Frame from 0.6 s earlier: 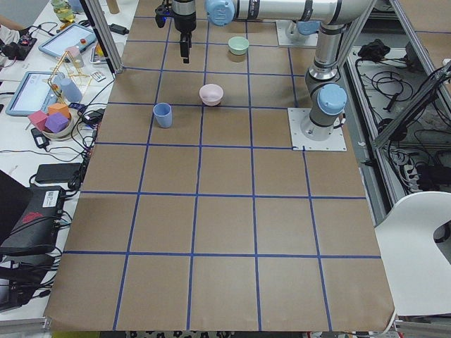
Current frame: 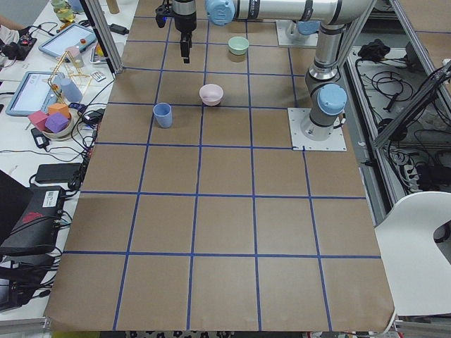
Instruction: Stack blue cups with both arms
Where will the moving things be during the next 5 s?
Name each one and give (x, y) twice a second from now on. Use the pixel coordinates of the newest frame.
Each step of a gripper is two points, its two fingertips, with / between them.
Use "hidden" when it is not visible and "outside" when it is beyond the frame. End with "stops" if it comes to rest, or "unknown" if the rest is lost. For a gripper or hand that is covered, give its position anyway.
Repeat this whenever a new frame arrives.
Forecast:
blue cup: (163, 115) (163, 115) (163, 115) (163, 115) (164, 114) (166, 107) (173, 78) (178, 64) (180, 63) stops
right gripper: (187, 63)/(187, 59) (177, 78)/(178, 74) (168, 93)/(168, 88) (160, 105)/(161, 101) (162, 107)/(162, 103) (165, 102)/(165, 100) (173, 73)/(173, 70) (181, 55)/(181, 53) (188, 48)/(188, 46) (196, 42)/(196, 39) (202, 43)/(202, 40)

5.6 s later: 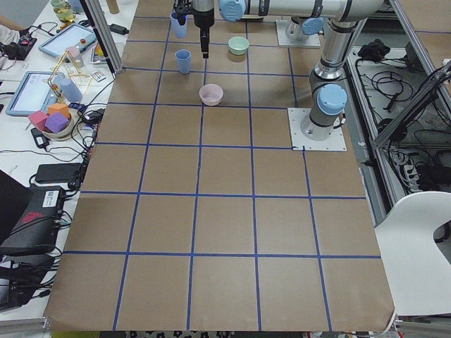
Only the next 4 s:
blue cup: (179, 25) (180, 31) (182, 38) (183, 43) (183, 47) (183, 51) stops
left gripper: (178, 19)/(178, 17) (180, 25)/(180, 23) (182, 31)/(182, 29) (181, 34)/(182, 32) (179, 33)/(180, 30) (177, 31)/(177, 28) (175, 30)/(176, 27) outside outside

